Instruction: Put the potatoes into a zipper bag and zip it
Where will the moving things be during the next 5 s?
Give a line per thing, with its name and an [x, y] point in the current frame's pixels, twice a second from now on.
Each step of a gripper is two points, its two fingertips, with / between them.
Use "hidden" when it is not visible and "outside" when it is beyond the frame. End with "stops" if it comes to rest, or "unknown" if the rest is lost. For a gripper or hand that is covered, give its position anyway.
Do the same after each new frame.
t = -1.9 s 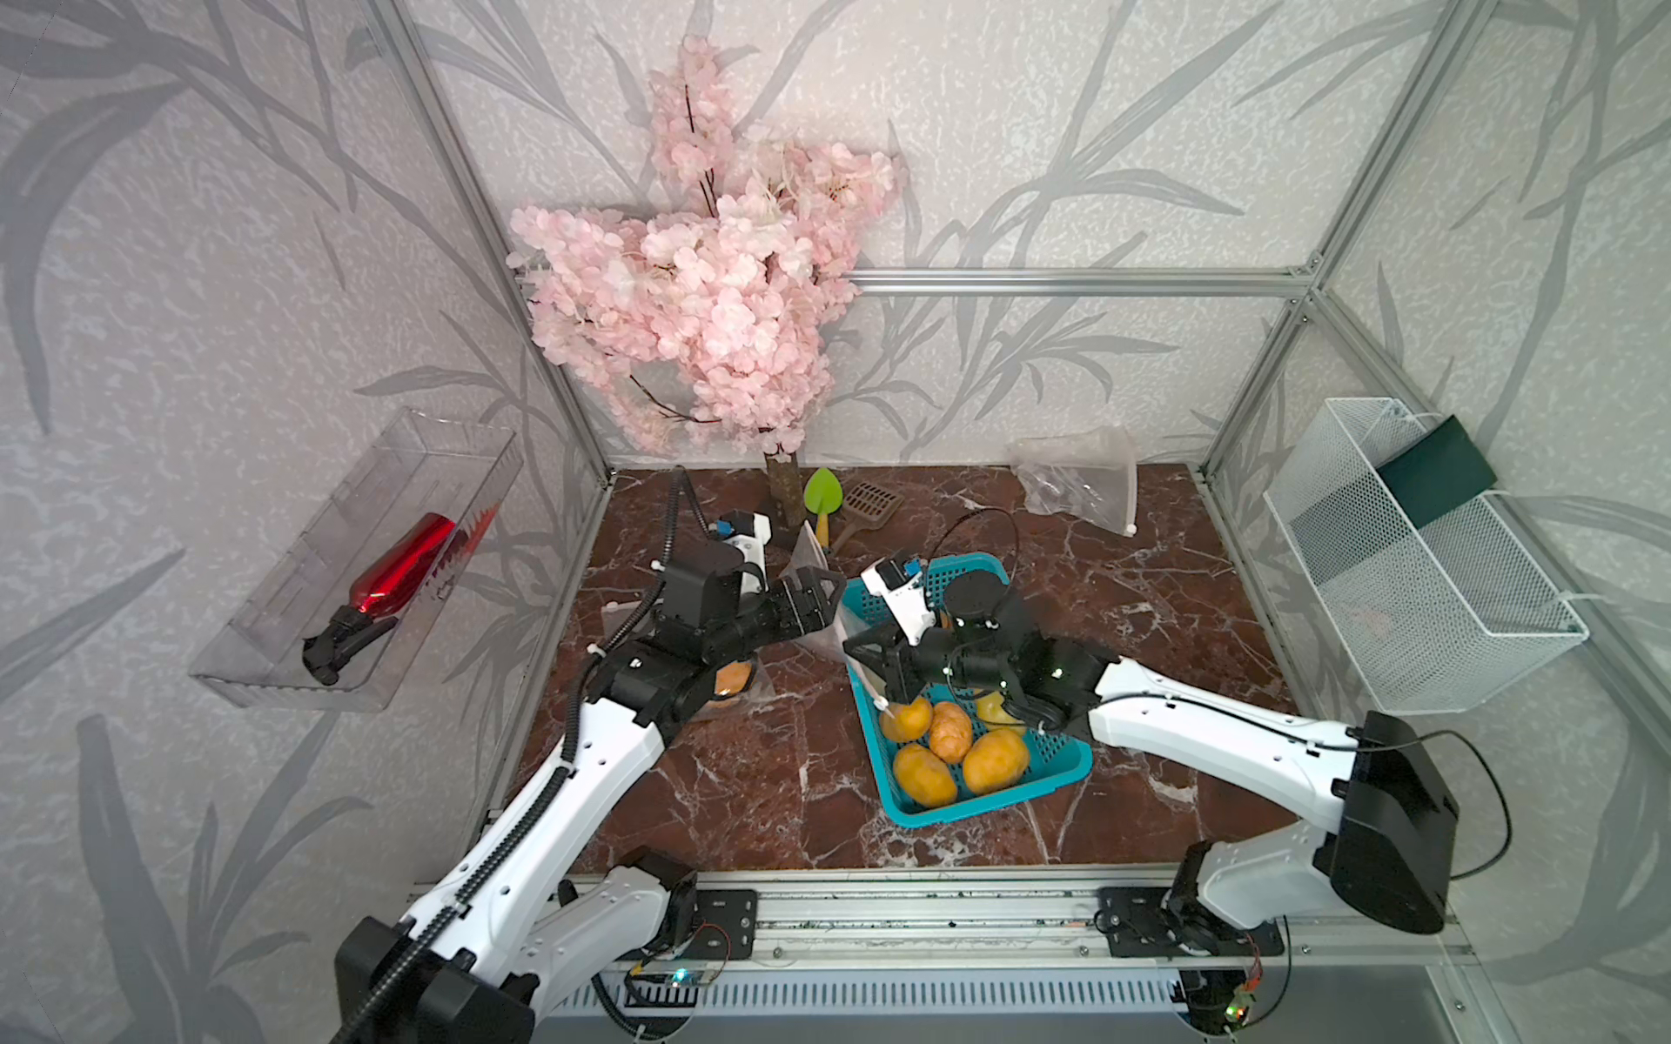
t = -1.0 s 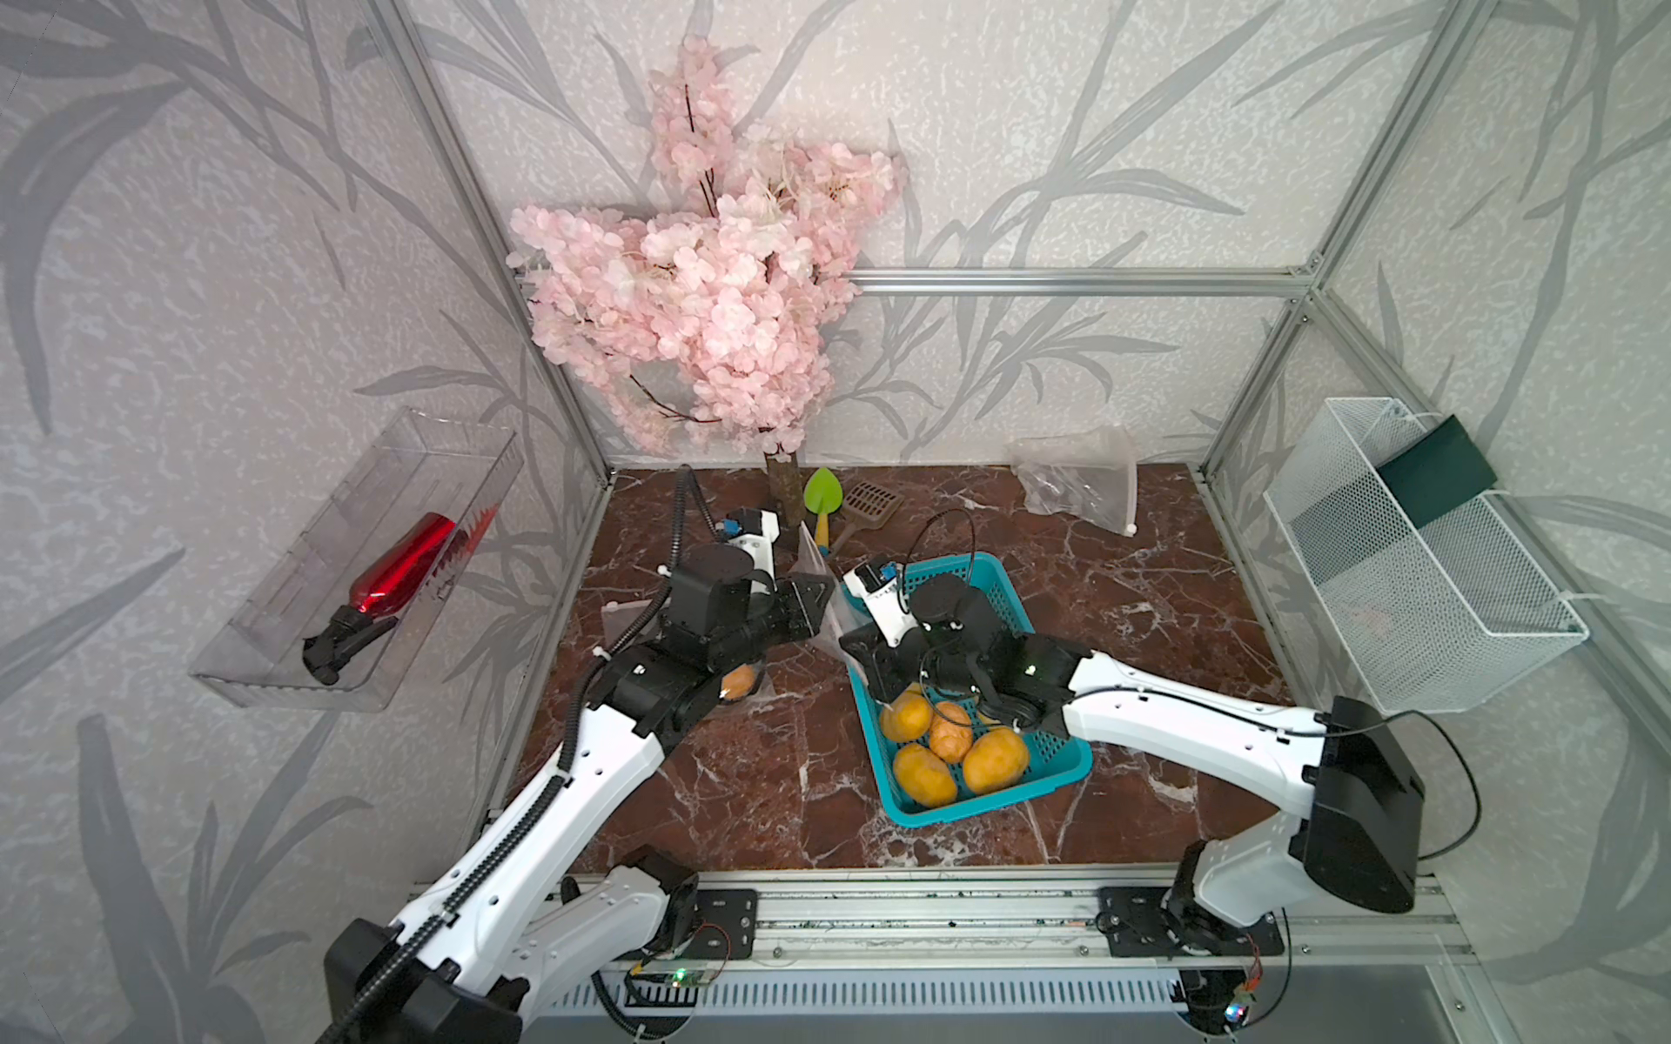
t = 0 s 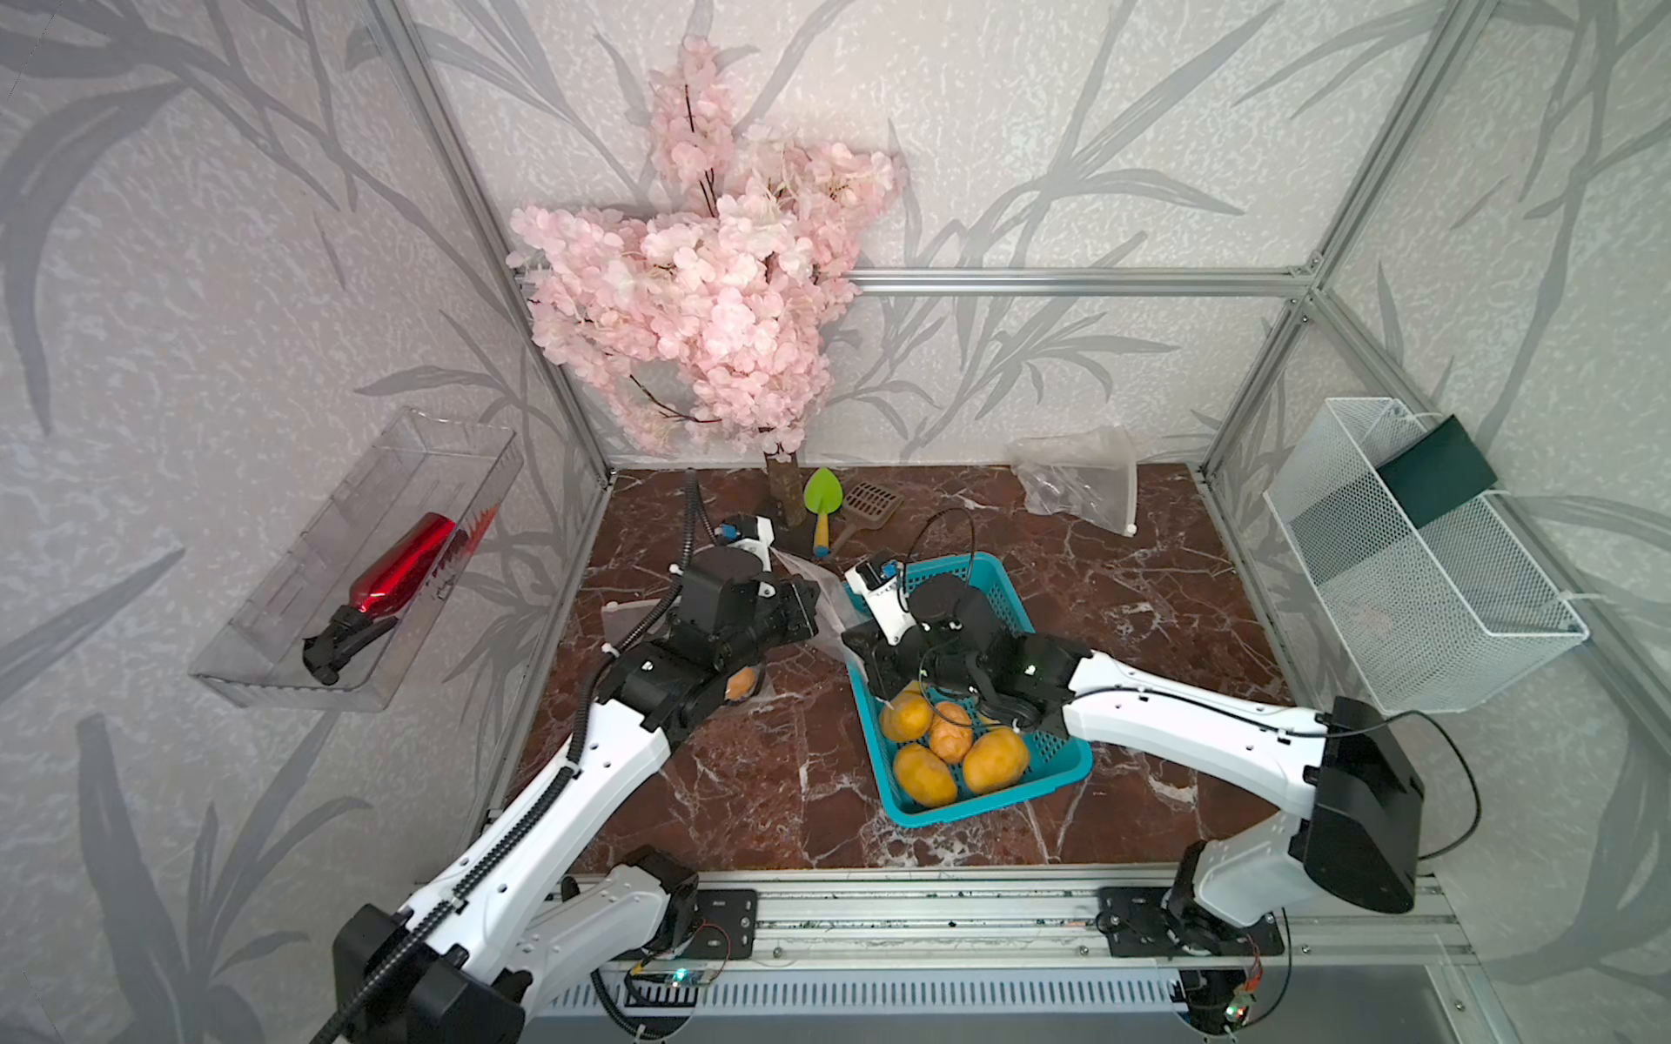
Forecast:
clear zipper bag: [820, 606] [820, 601] [820, 598] [820, 598] [820, 598] [824, 599] [829, 605] [834, 617] [807, 620] [803, 647] [820, 659]
robot's left gripper: [811, 588]/[816, 587] [808, 597]/[824, 592] [787, 585]/[815, 576] [795, 585]/[823, 575] [812, 576]/[822, 572] [820, 576]/[827, 574] [827, 577]/[829, 577] [825, 573]/[826, 573] [798, 581]/[800, 580] [768, 585]/[771, 584] [807, 602]/[841, 596]
robot's right gripper: [844, 638]/[845, 636] [843, 635]/[845, 634] [842, 632]/[844, 631] [842, 633]/[844, 631] [843, 633]/[845, 632] [843, 634]/[845, 632] [837, 634]/[864, 612] [835, 583]/[862, 566] [836, 578]/[838, 577] [817, 610]/[819, 608] [849, 610]/[850, 609]

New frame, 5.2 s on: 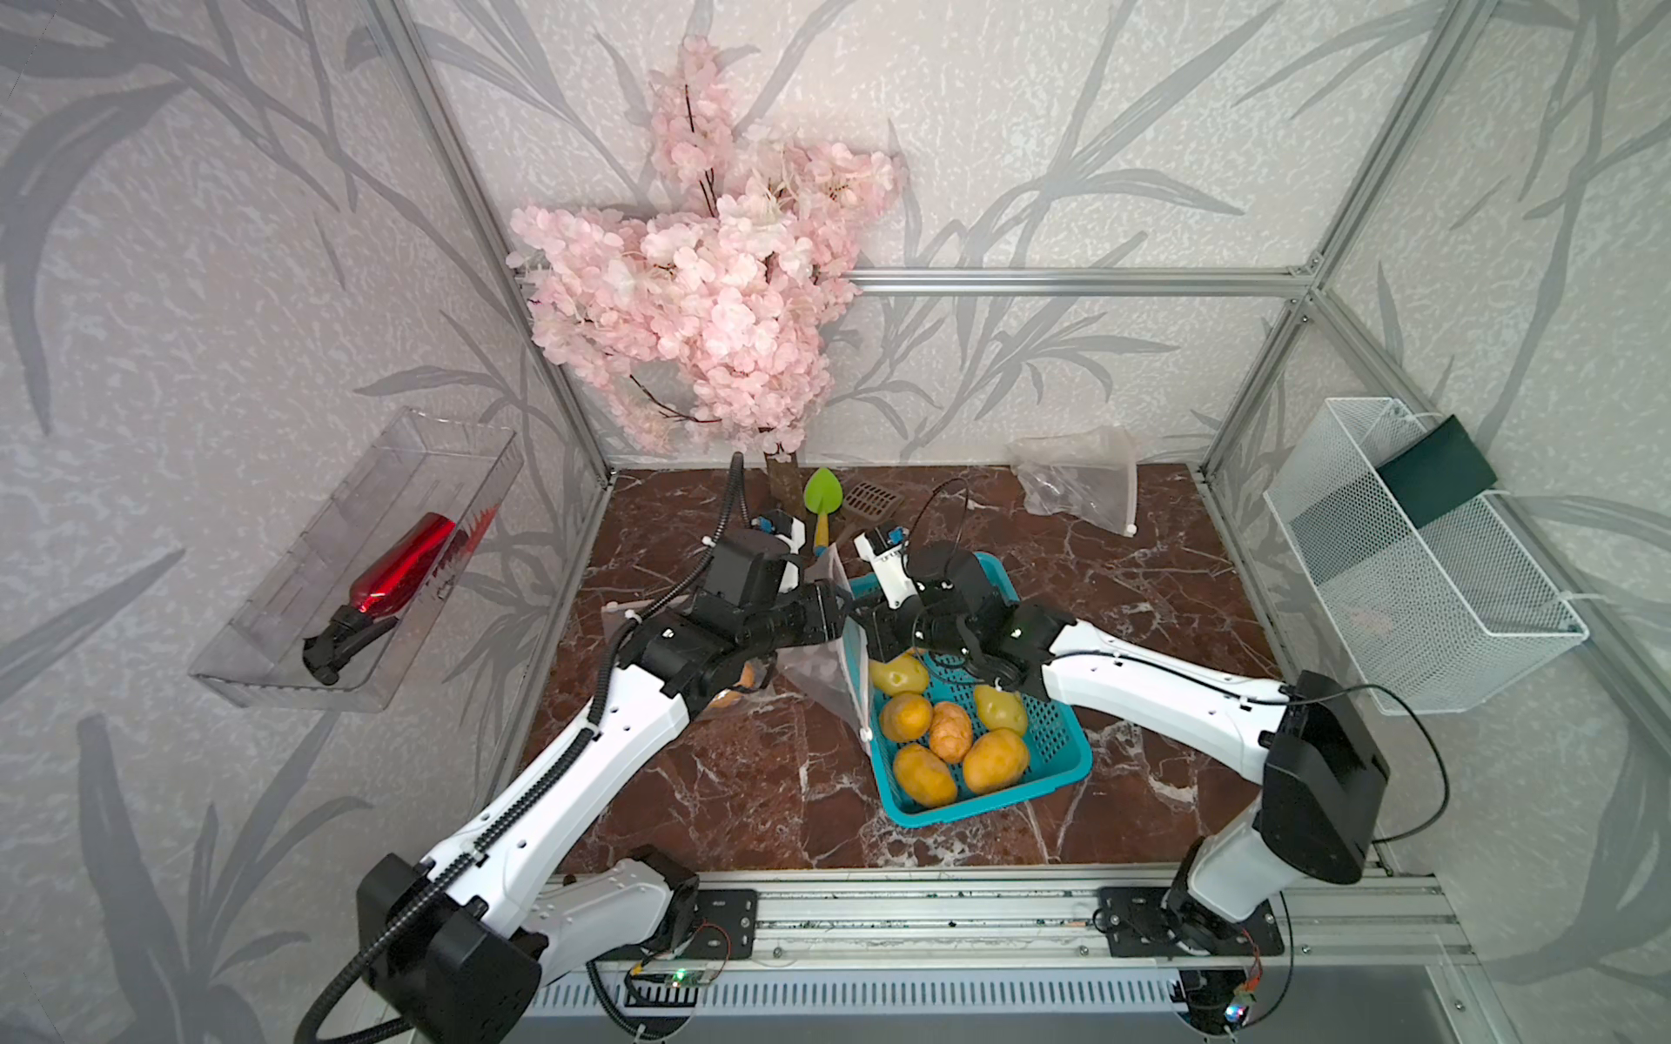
golden yellow potato: [906, 718] [906, 718] [906, 718] [906, 718] [906, 718] [906, 718] [906, 718] [906, 718] [906, 718] [914, 699] [897, 669]
robot's left gripper: [817, 604]/[852, 600] [829, 633]/[852, 632] [832, 634]/[837, 634] [778, 614]/[781, 613] [781, 639]/[784, 639] [785, 639]/[788, 638] [797, 640]/[800, 639] [801, 637]/[803, 637] [803, 638]/[805, 637] [819, 640]/[821, 640] [842, 644]/[845, 644]
robot's right gripper: [848, 608]/[850, 607] [849, 606]/[851, 605] [851, 605]/[852, 604] [864, 614]/[866, 613] [854, 654]/[861, 650] [880, 623]/[933, 604] [936, 663]/[993, 636] [913, 720]/[962, 692] [895, 728]/[940, 702] [908, 714]/[941, 694] [916, 692]/[947, 670]

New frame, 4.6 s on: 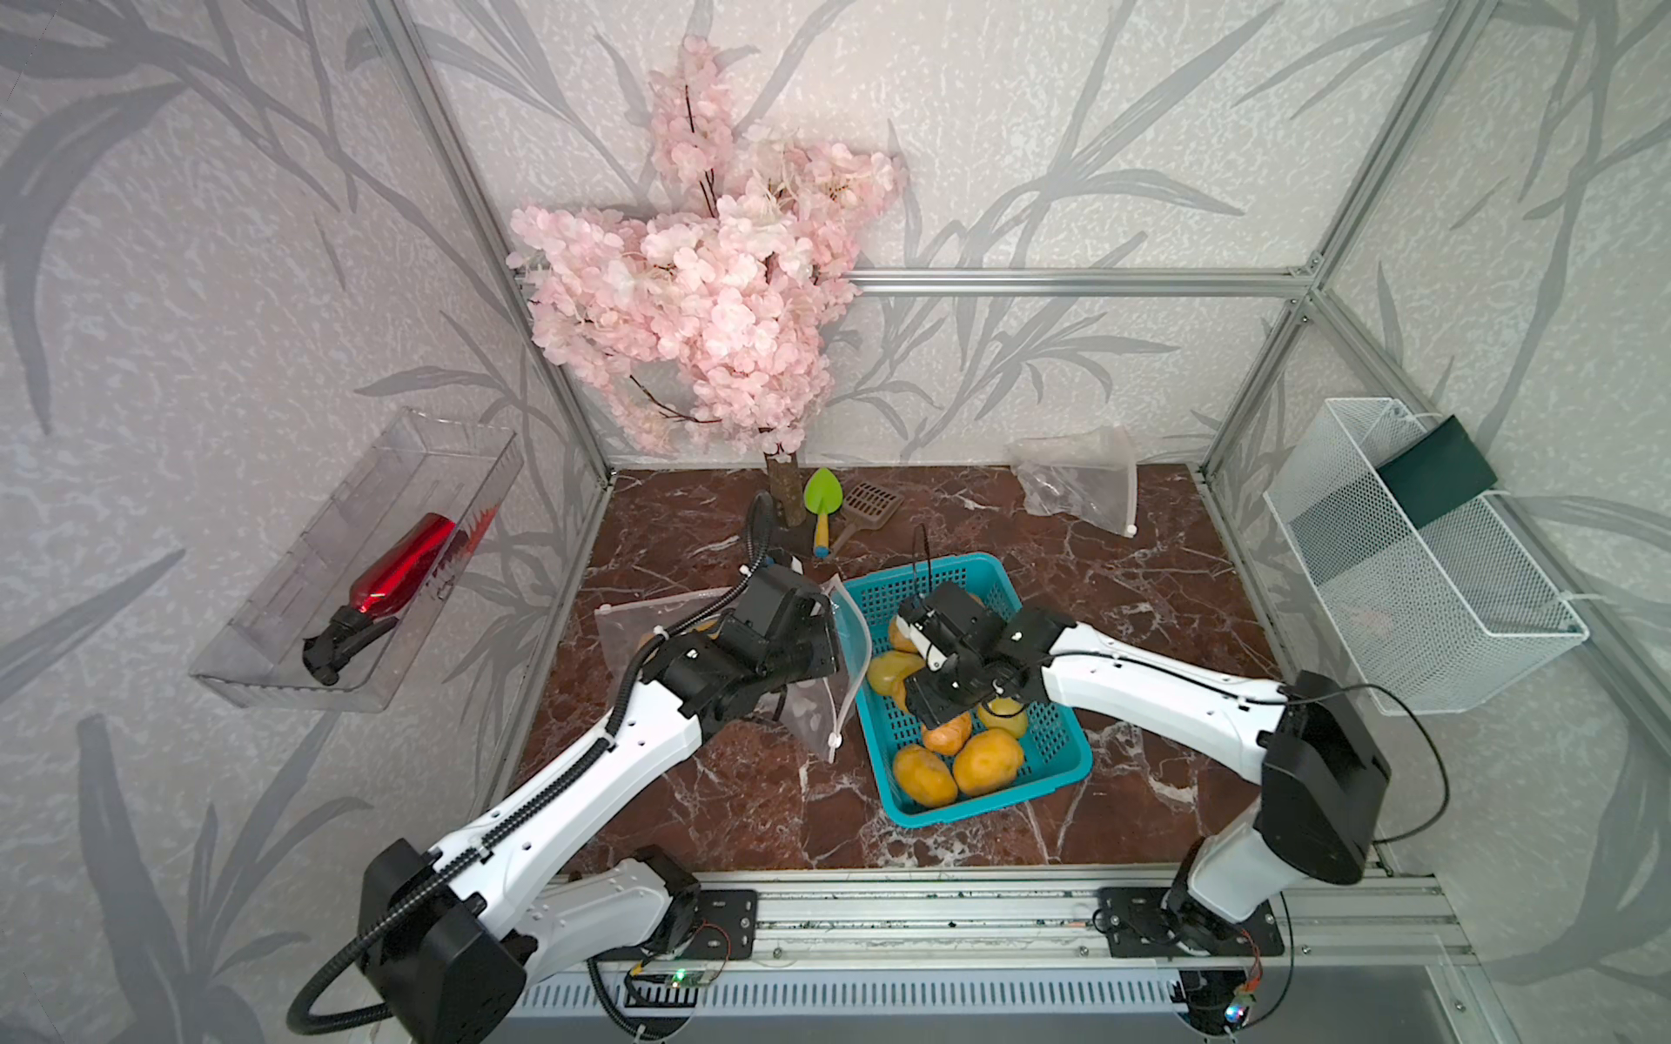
golden yellow potato: [916, 694] [892, 663] [872, 650] [862, 654] [855, 647] [844, 649] [834, 660] [827, 669] stops
robot's right gripper: [911, 706]/[945, 687] [910, 694]/[940, 670] [864, 678]/[895, 657] [845, 677]/[876, 657] [838, 669]/[871, 650] [834, 677]/[883, 647] [884, 642]/[938, 615] [914, 656]/[968, 642] [884, 692]/[941, 671] [897, 702]/[938, 686] [910, 684]/[931, 676]

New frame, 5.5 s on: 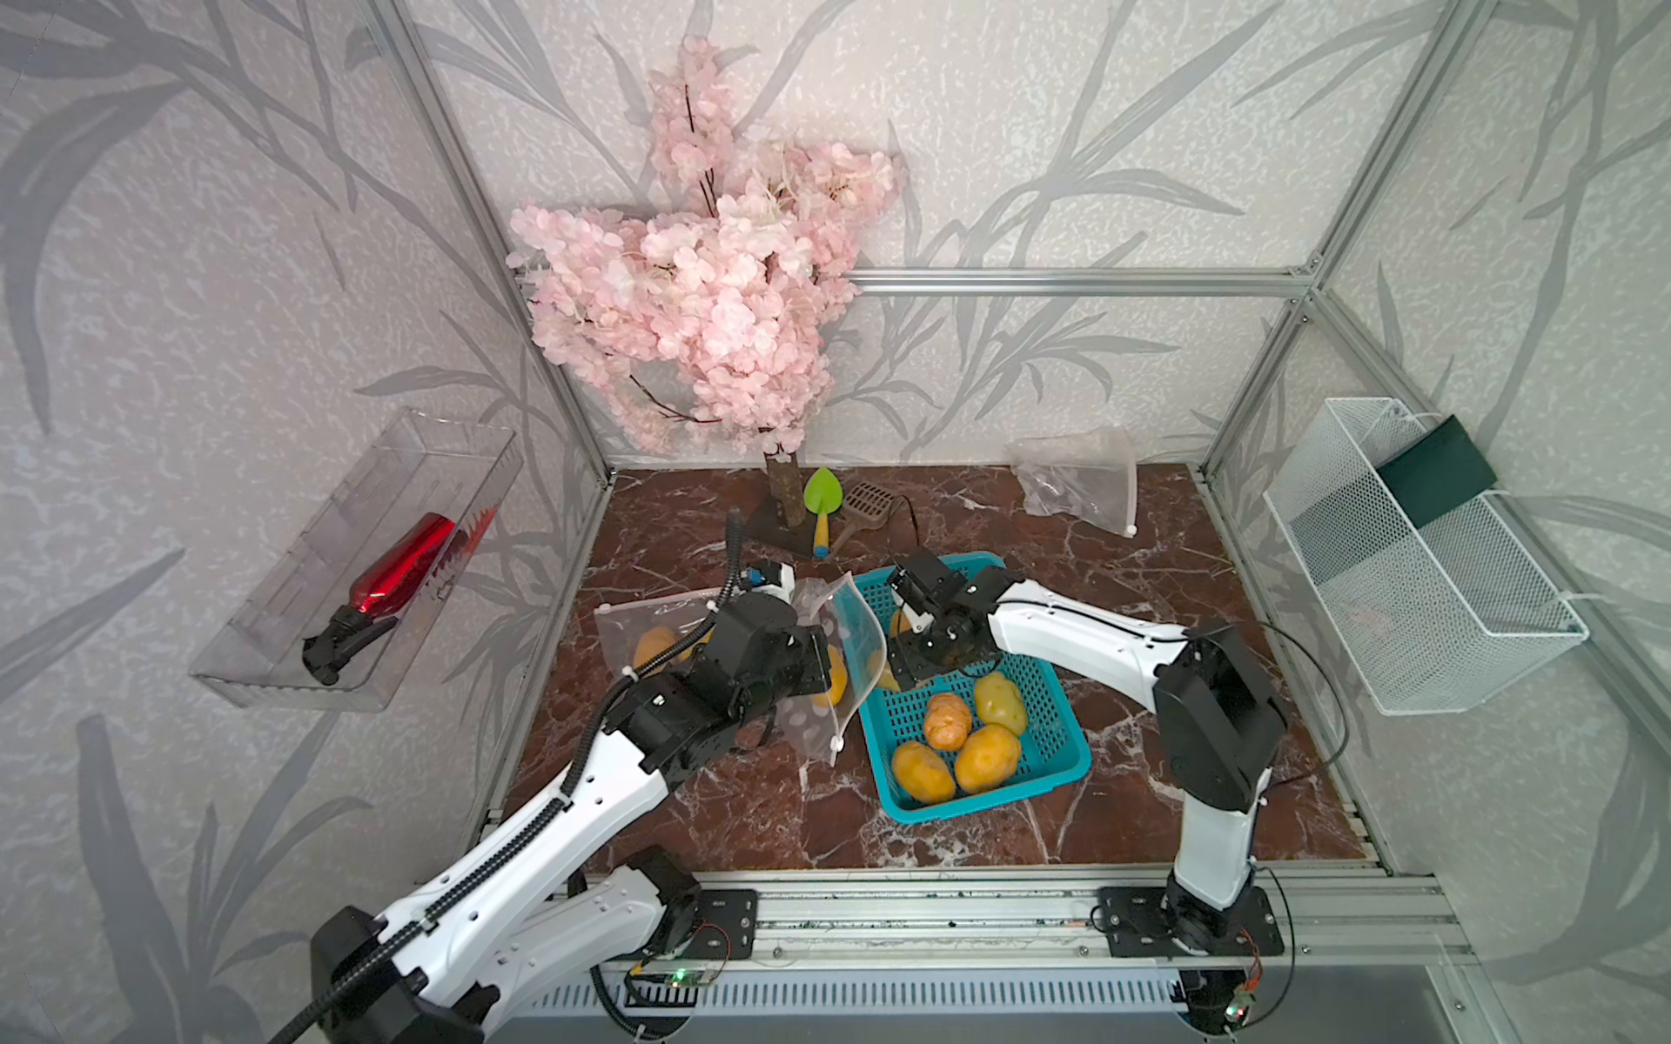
golden yellow potato: [822, 673] [812, 683] [802, 693] [797, 700] [799, 702] [802, 705] [796, 707] [807, 720] stops
greenish yellow potato: [903, 666] [914, 669] [925, 672] [929, 662] [923, 635] [851, 634] [838, 634] hidden hidden hidden hidden
robot's right gripper: [897, 673]/[946, 654] [880, 677]/[925, 661] [888, 677]/[924, 664] [907, 653]/[946, 641] [911, 641]/[947, 623] [817, 655]/[851, 636] [813, 650]/[847, 632] [849, 647]/[887, 632] [838, 662]/[892, 636] [888, 627]/[951, 601] [972, 566]/[1028, 578]

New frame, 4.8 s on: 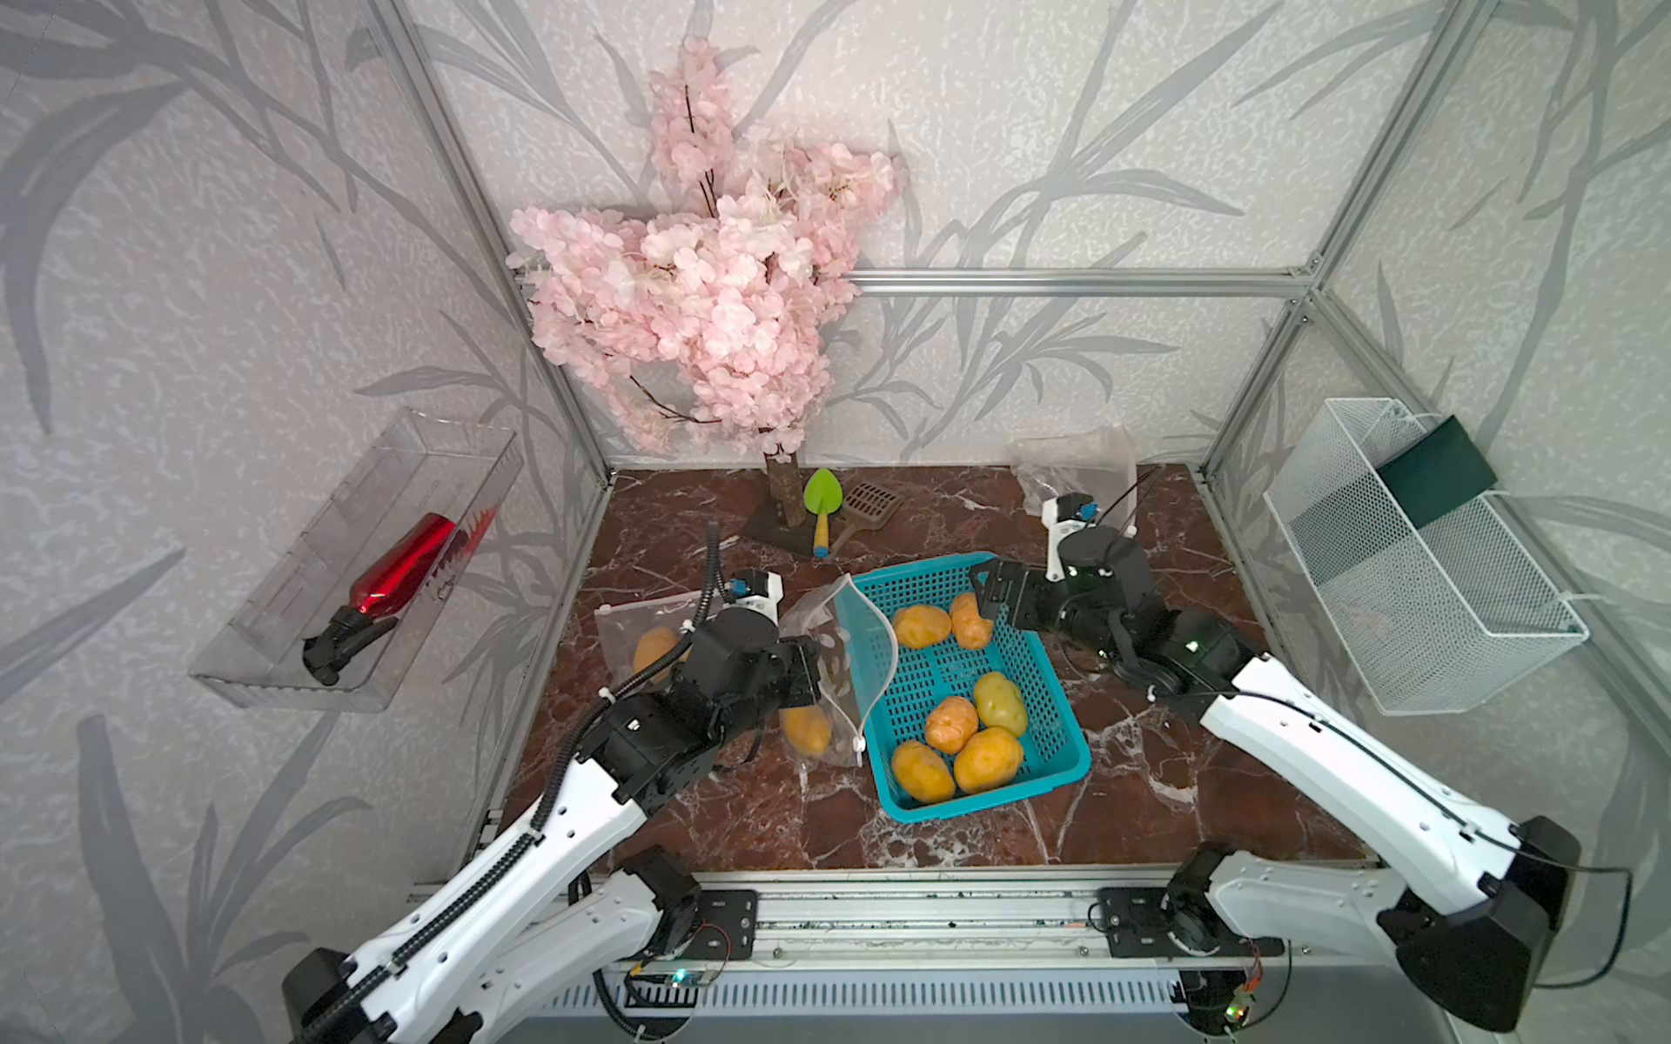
yellow-orange potato: [922, 626] [922, 626] [922, 626] [922, 626] [918, 628] [923, 638] [911, 644] [884, 647] [857, 649] [842, 666] [835, 663]
robot's right gripper: [971, 572]/[1035, 580] [931, 593]/[989, 591] [897, 627]/[952, 609] [899, 642]/[954, 618] [888, 634]/[937, 611] [898, 644]/[945, 625] [910, 631]/[959, 614] [920, 614]/[968, 594] [853, 655]/[892, 620] [829, 669]/[870, 640] [843, 654]/[888, 626]

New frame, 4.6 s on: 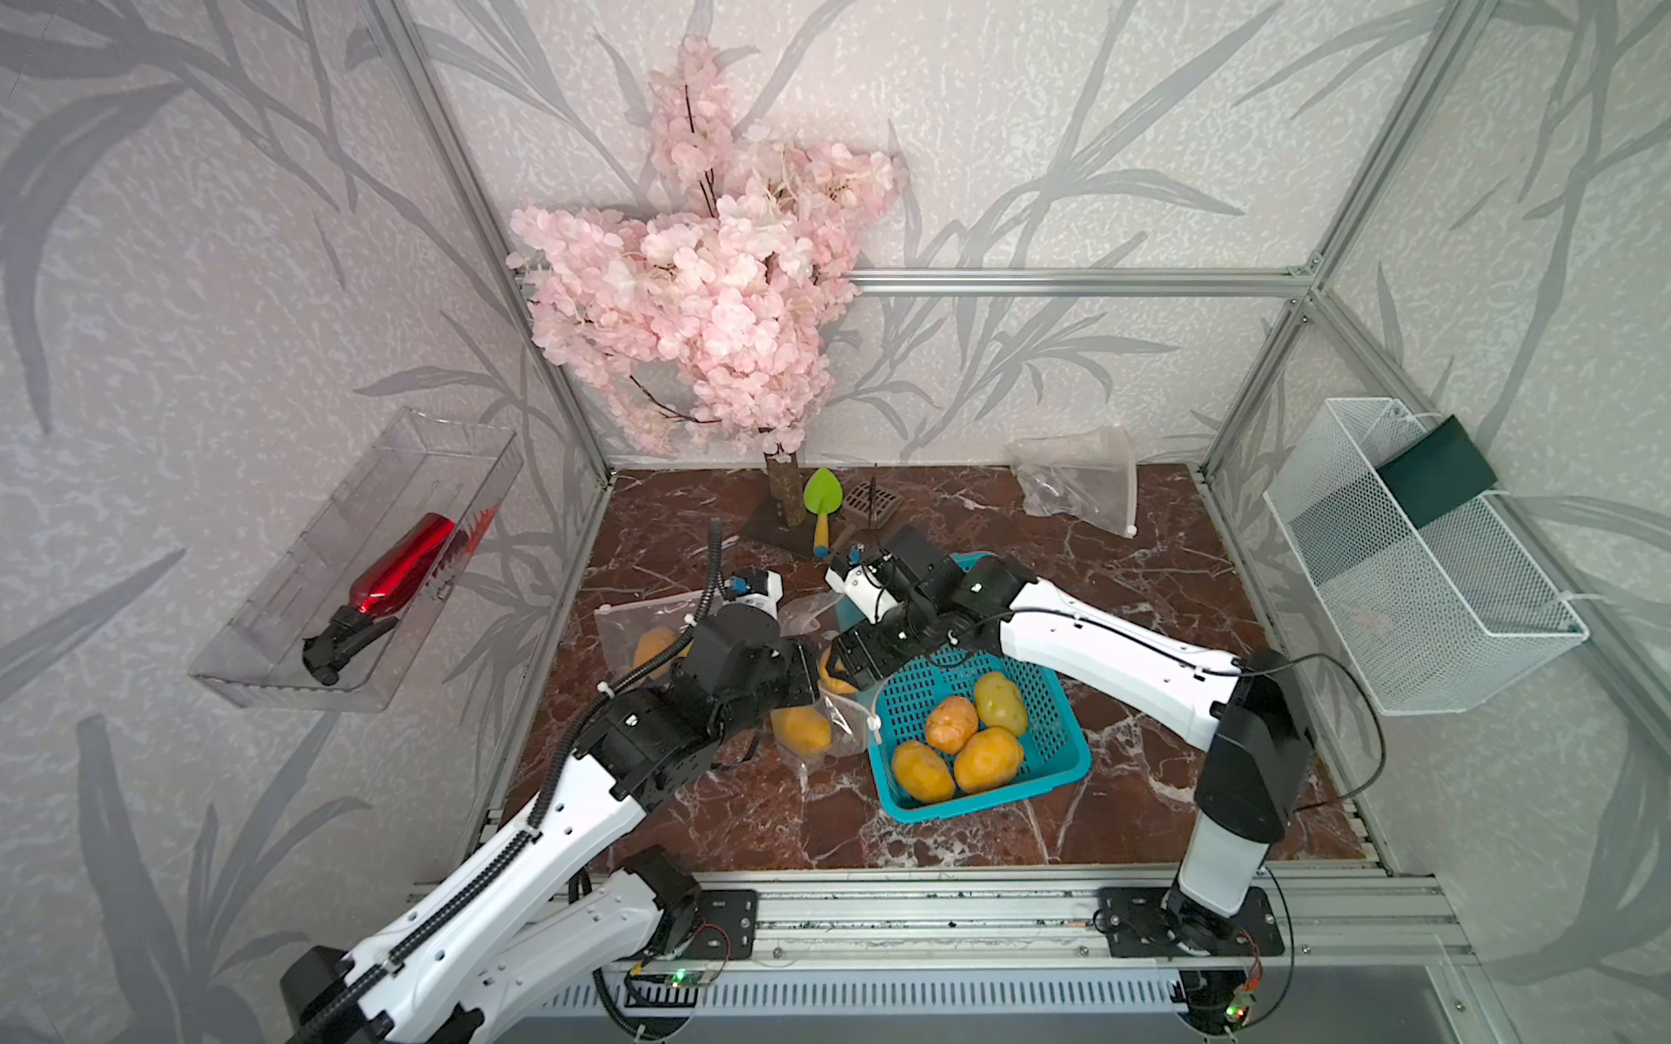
orange potato: hidden hidden hidden [971, 621] [971, 621] [970, 623] [969, 619] [969, 610] [969, 602] [932, 615] [864, 647]
robot's right gripper: [831, 668]/[873, 640] [843, 654]/[888, 626] [848, 656]/[902, 621] [945, 591]/[1008, 580] [935, 616]/[986, 602] [943, 629]/[993, 614] [948, 623]/[983, 614] [954, 629]/[986, 622] [962, 606]/[994, 601] [924, 623]/[952, 606] [858, 662]/[882, 636]

